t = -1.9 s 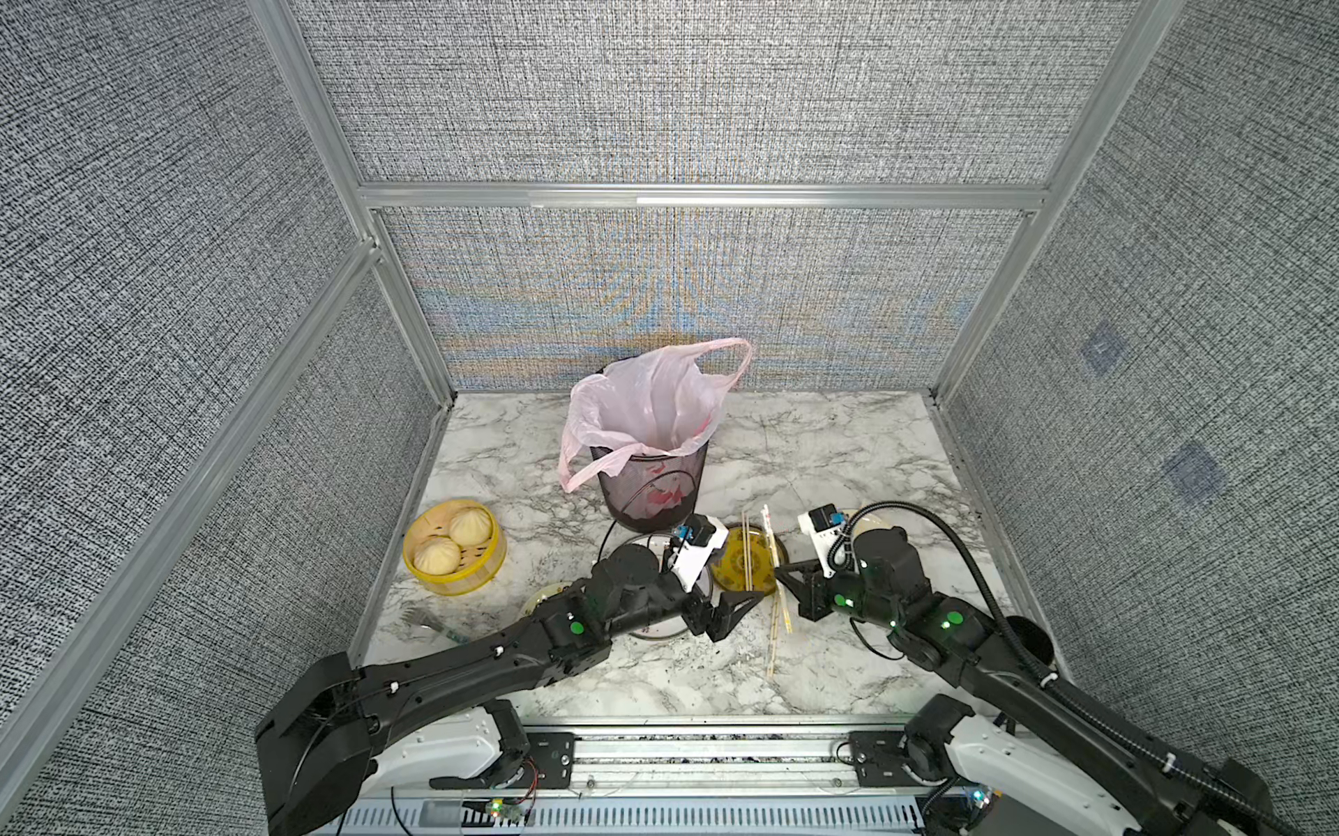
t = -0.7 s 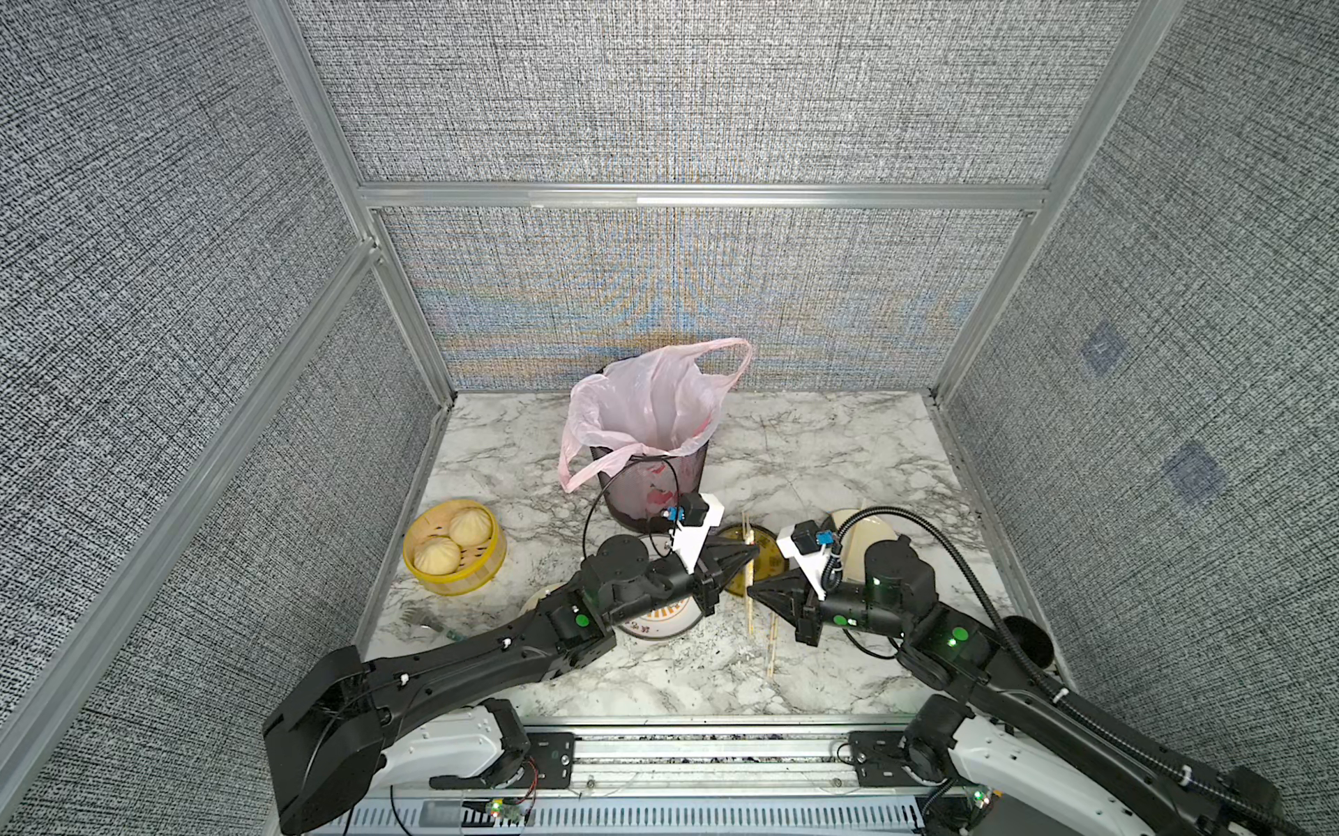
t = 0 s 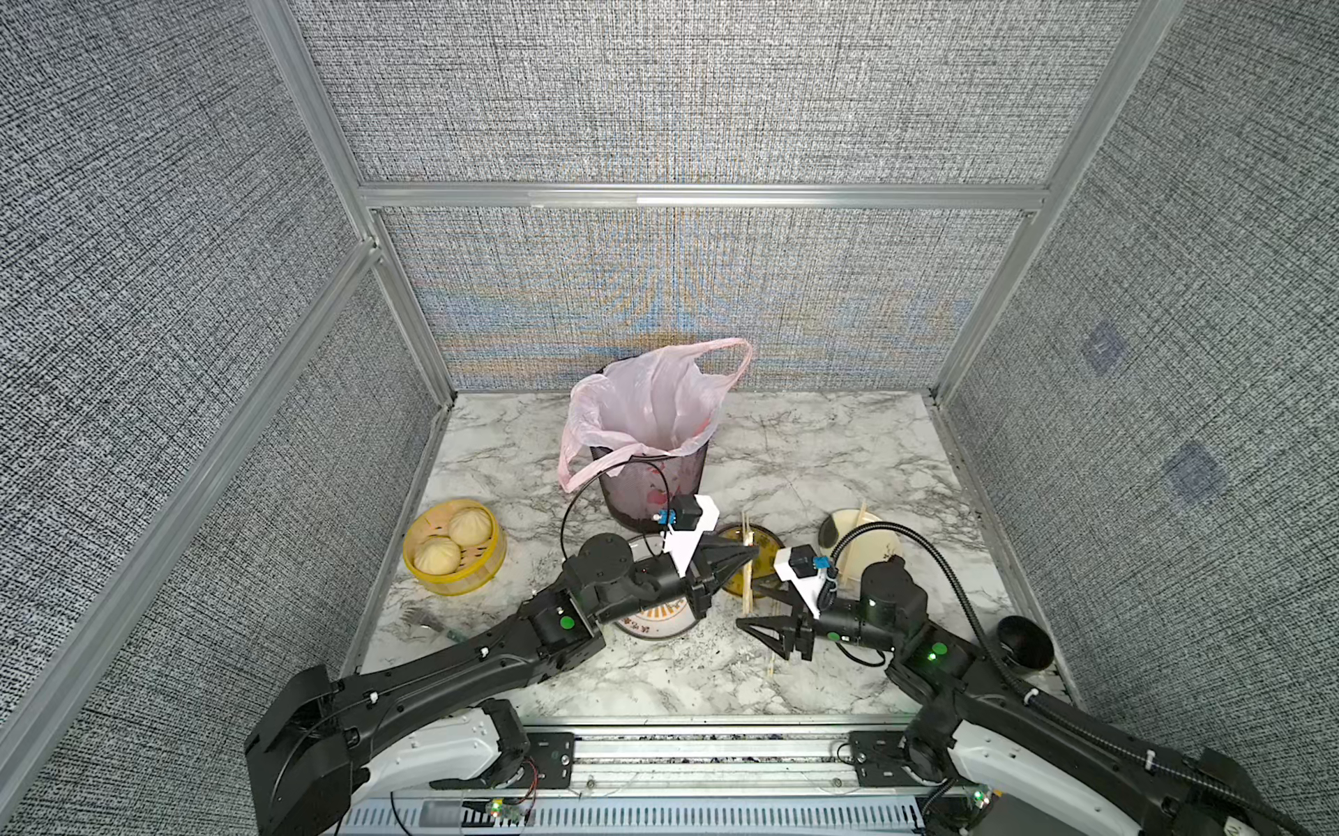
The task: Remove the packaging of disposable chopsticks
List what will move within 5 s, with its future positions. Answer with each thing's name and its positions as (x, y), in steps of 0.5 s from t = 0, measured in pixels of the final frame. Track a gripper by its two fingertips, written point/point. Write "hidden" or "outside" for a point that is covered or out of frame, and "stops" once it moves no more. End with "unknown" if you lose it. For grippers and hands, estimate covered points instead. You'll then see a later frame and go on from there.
robot's left gripper: (755, 545)/(757, 548) (749, 547)/(751, 549) (763, 532)/(771, 548) (774, 540)/(777, 552) (781, 542)/(782, 544) (774, 541)/(775, 544) (776, 538)/(777, 541) (776, 538)/(777, 541) (779, 539)/(780, 542) (779, 563)/(780, 565) (777, 567)/(779, 573)
robot's right gripper: (736, 621)/(746, 586) (733, 612)/(733, 611) (736, 613)/(736, 611) (739, 611)/(740, 609) (738, 614)/(738, 612) (740, 613)/(741, 610) (745, 612)/(745, 610) (746, 612)/(747, 610) (753, 611)/(754, 609) (753, 600)/(753, 598) (751, 595)/(751, 593)

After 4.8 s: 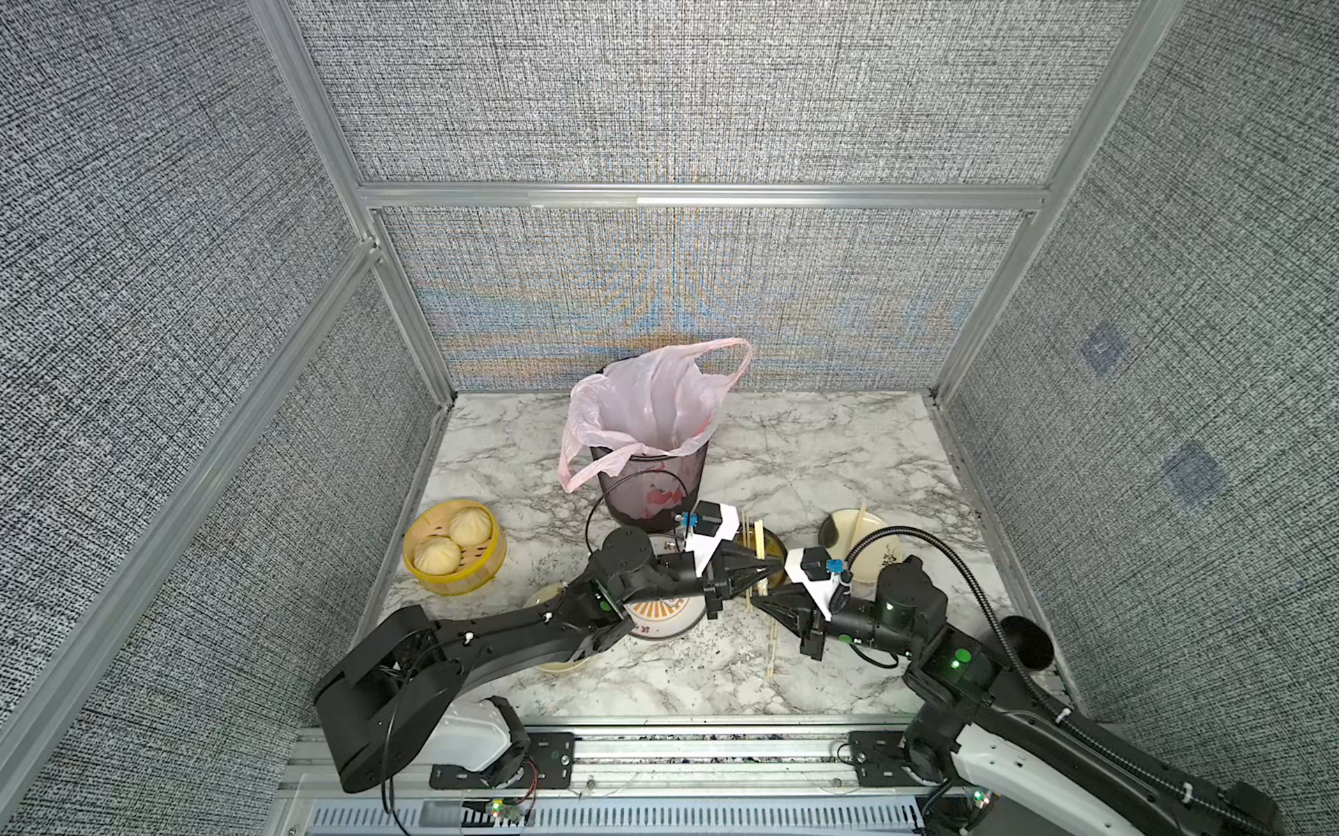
wooden chopsticks: (761, 564) (757, 560) (753, 556) (747, 573) (741, 581) (739, 579) (747, 575) (761, 558) (775, 541) (789, 525) (751, 535)
clear chopstick wrapper: (761, 571) (757, 568) (753, 566) (745, 583) (739, 591) (736, 591) (741, 598) (737, 606) (734, 614) (730, 623) (682, 591)
robot's left gripper: (778, 562)/(779, 565) (777, 573)/(779, 580) (767, 582)/(768, 585) (756, 606)/(757, 609) (749, 616)/(750, 619) (749, 613)/(750, 616) (751, 617)/(753, 622) (757, 620)/(757, 622) (749, 629)/(750, 631) (738, 628)/(739, 629) (693, 573)/(694, 574)
robot's right gripper: (751, 598)/(751, 596) (750, 594)/(751, 591) (748, 609)/(756, 579) (738, 603)/(752, 546) (734, 585)/(736, 571) (731, 583)/(731, 580) (742, 570)/(742, 568) (754, 565)/(755, 563) (761, 547)/(762, 545) (789, 512)/(790, 510) (750, 514)/(751, 514)

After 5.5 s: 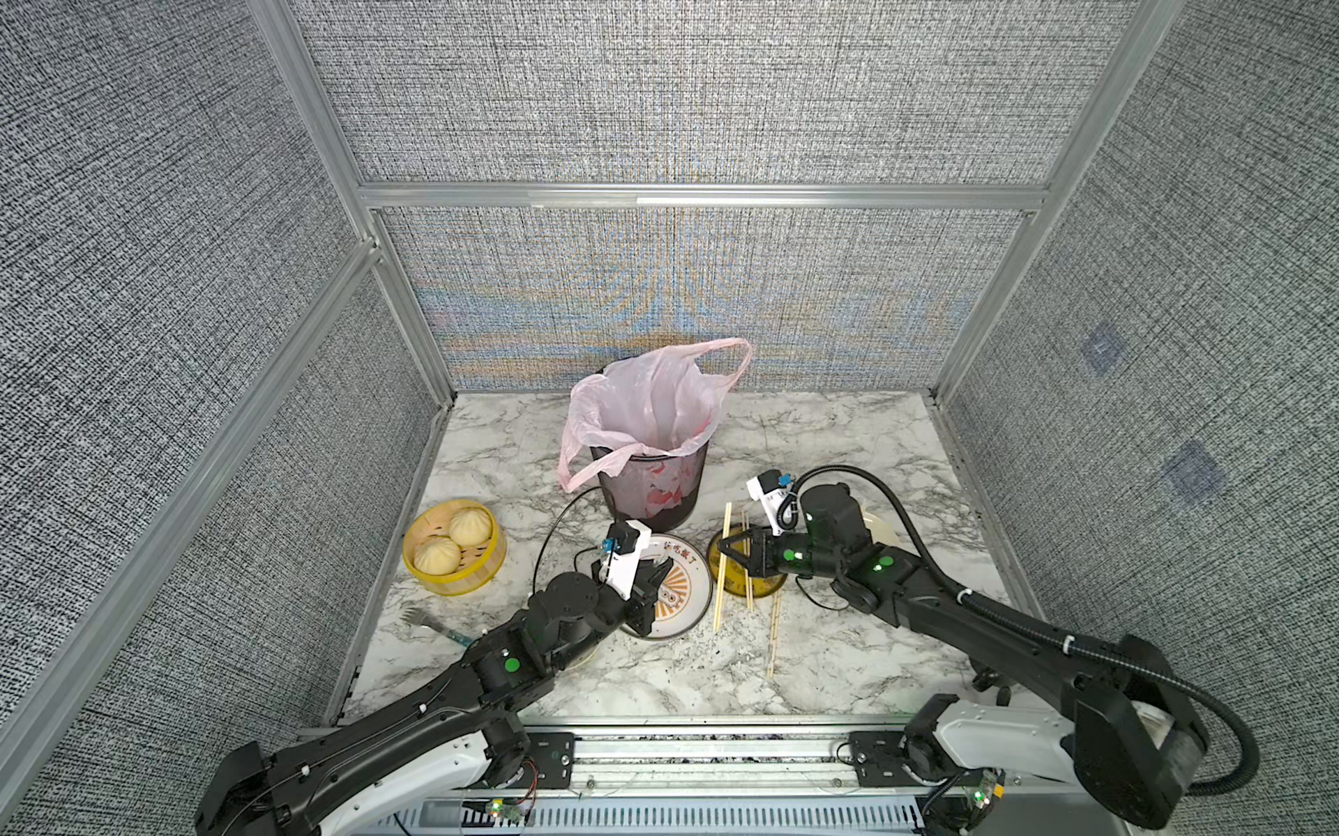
clear chopstick wrapper: (661, 575) (663, 535) hidden hidden hidden hidden hidden (654, 375) (623, 372) hidden hidden
robot's left gripper: (671, 560)/(672, 561) (668, 521)/(670, 522) (674, 387)/(676, 387) (665, 413)/(666, 413) (633, 412)/(663, 421) (623, 405)/(664, 420) (621, 408)/(660, 413) (613, 404)/(661, 407) (582, 403)/(629, 405) (561, 407)/(612, 407) (548, 395)/(601, 394)
robot's right gripper: (719, 545)/(720, 544) (703, 560)/(704, 559) (704, 567)/(705, 566) (711, 570)/(712, 570) (713, 569)/(714, 569) (714, 567)/(715, 567) stops

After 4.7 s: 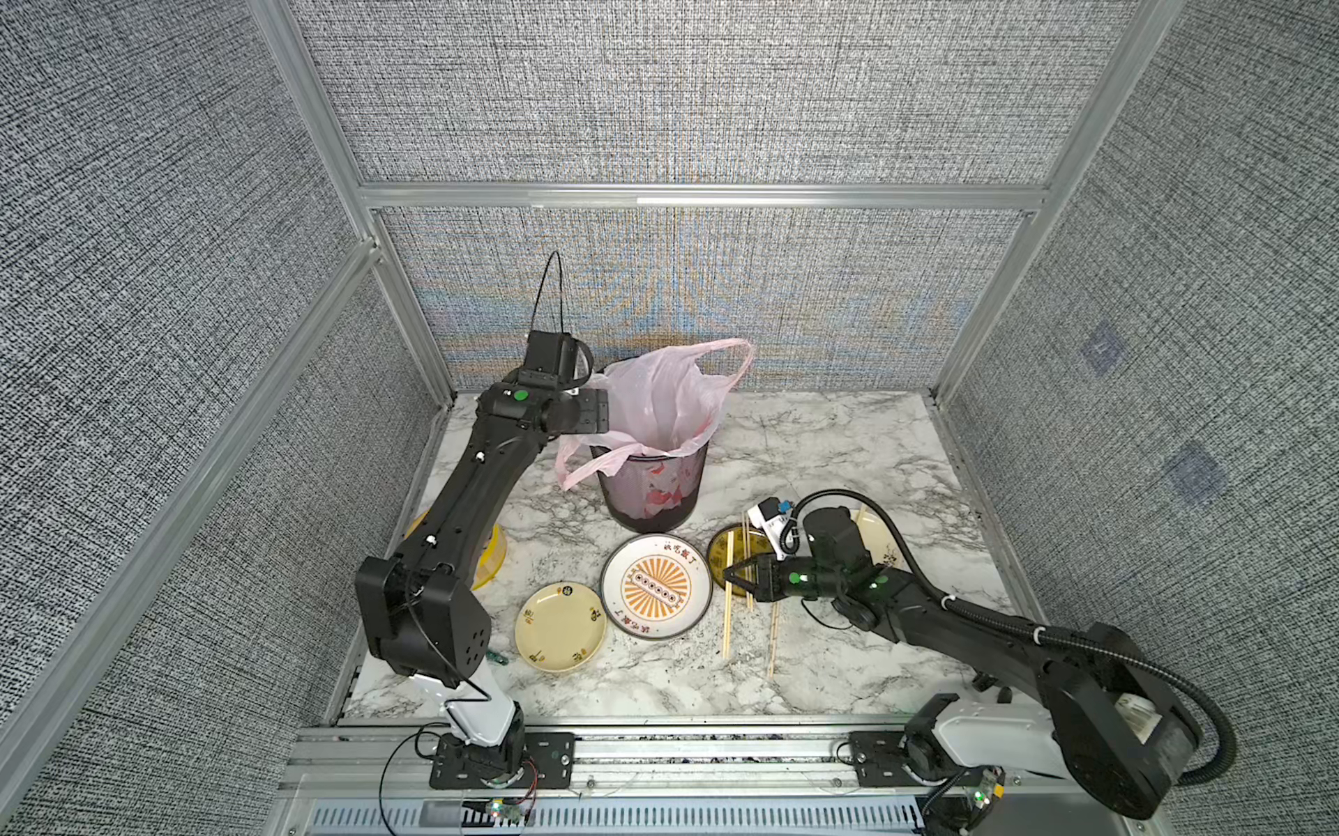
clear chopstick wrapper: hidden hidden hidden hidden hidden hidden hidden hidden (569, 380) (613, 345) hidden
robot's left gripper: (554, 412)/(602, 411) (554, 394)/(601, 393) (547, 411)/(589, 410) (527, 399)/(570, 395) (574, 395)/(605, 393) (567, 401)/(596, 400) (569, 406)/(588, 405) (574, 411)/(580, 411) (557, 399)/(561, 398) (614, 359)/(616, 359) (634, 377)/(668, 381)

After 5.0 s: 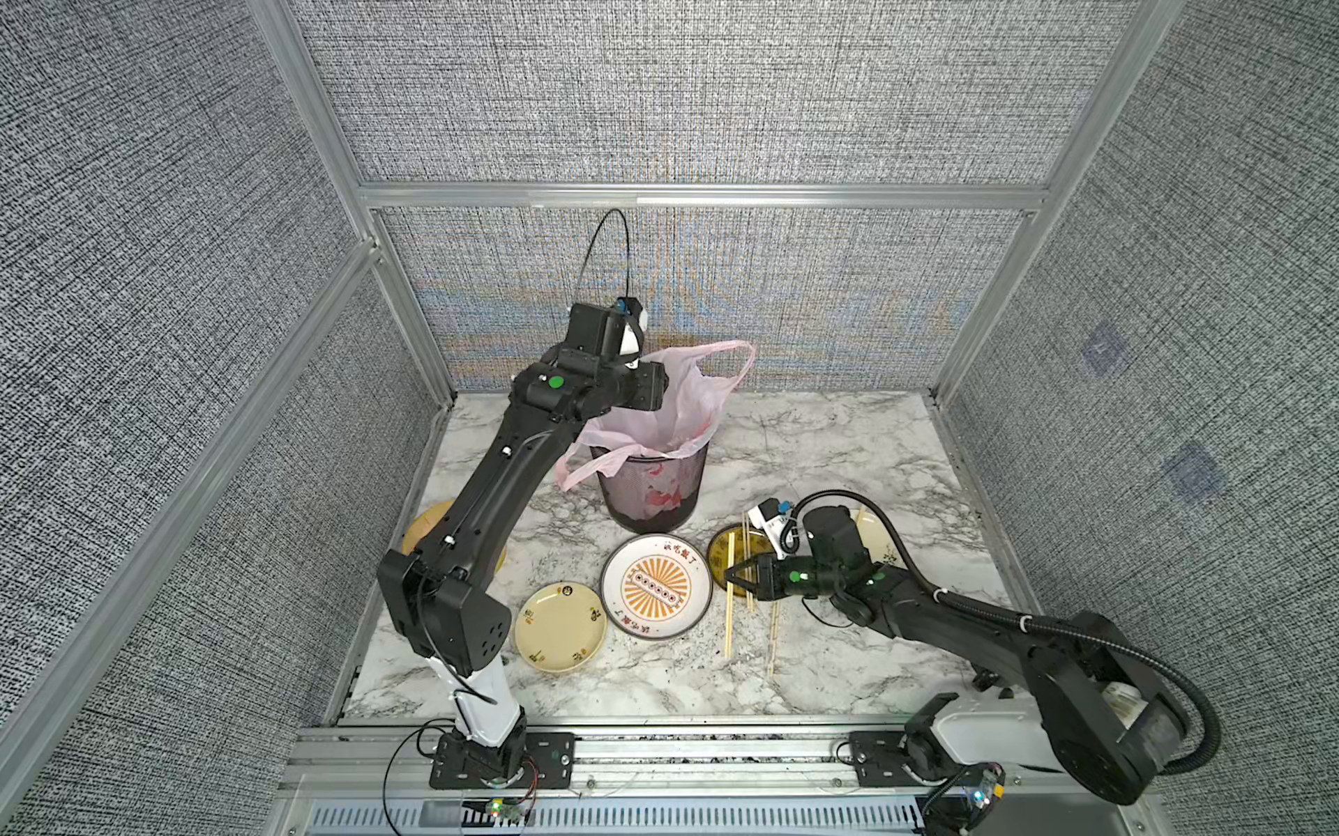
wooden chopsticks: (728, 591) (724, 591) (690, 589) stops
robot's left gripper: (634, 376)/(668, 381) (594, 399)/(646, 409) (583, 501)/(629, 512) (606, 535)/(647, 545) (634, 550)/(672, 562) (642, 554)/(680, 566) (645, 555)/(683, 567) (647, 554)/(685, 567) (647, 554)/(686, 568) (663, 573)/(702, 598) (703, 610)/(737, 647)
robot's right gripper: (725, 574)/(726, 574) (720, 572)/(721, 572) (688, 567)/(689, 567) (679, 565)/(680, 566) (682, 567)/(683, 568) (681, 566)/(682, 567) (679, 566)/(685, 569) (680, 563)/(687, 567) (688, 562)/(702, 566) (742, 578)/(788, 572) (790, 612)/(839, 608)

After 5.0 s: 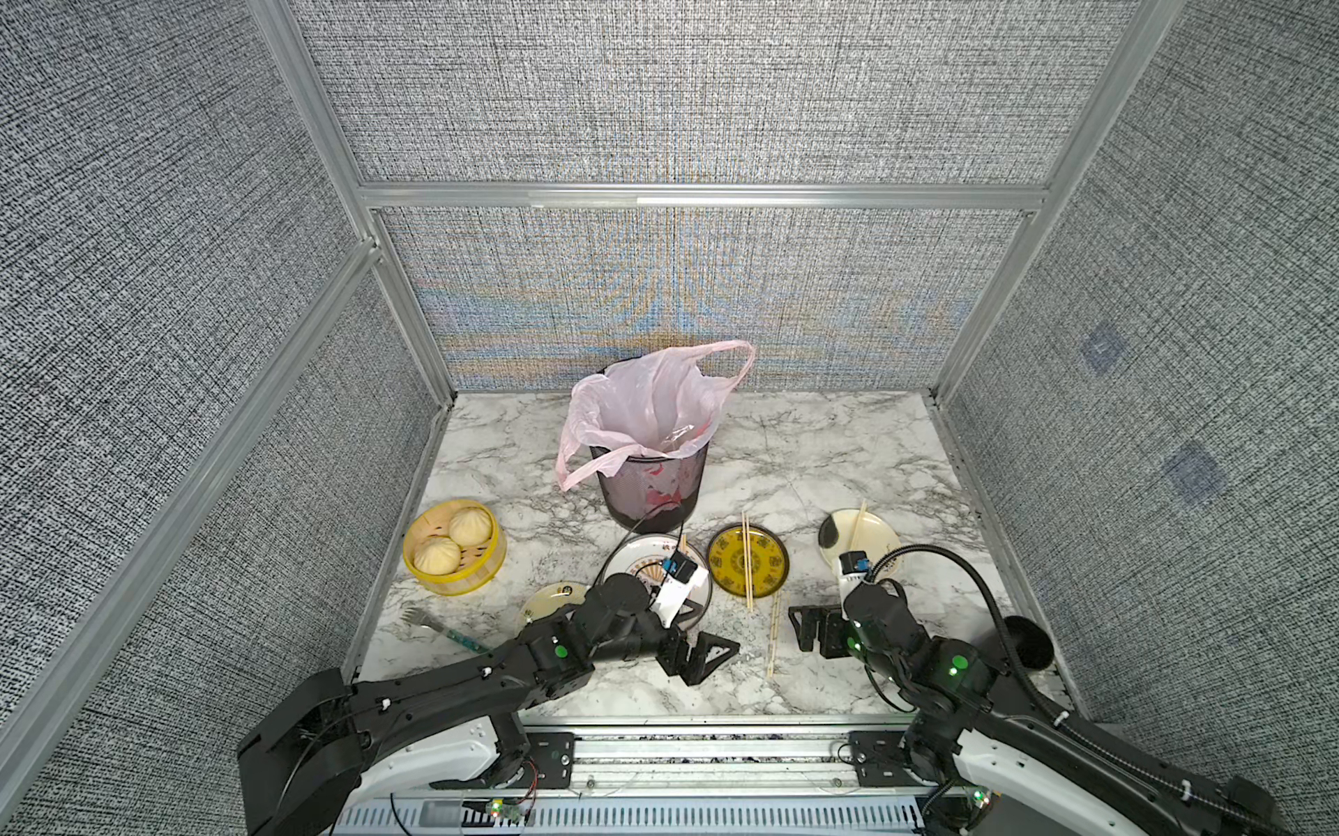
wrapped wooden chopsticks: (772, 633) (772, 633) (788, 635) (806, 635) (808, 631) (814, 627) (803, 611) (791, 596) (772, 590) (754, 590) (745, 591)
robot's left gripper: (703, 610)/(737, 647) (724, 611)/(759, 650) (726, 603)/(764, 641) (726, 605)/(763, 643) (729, 608)/(766, 646) (731, 608)/(768, 646) (736, 595)/(776, 630) (738, 560)/(780, 588) (753, 543)/(780, 568) (768, 555)/(769, 556) (761, 552)/(763, 554)
robot's right gripper: (790, 612)/(839, 608) (770, 629)/(818, 622) (771, 621)/(808, 616) (802, 613)/(810, 613) (805, 609)/(808, 609) (811, 614)/(813, 614) (811, 602)/(812, 602) (804, 586)/(805, 586) (768, 593)/(768, 593) (759, 596)/(759, 596) (741, 626)/(760, 590)

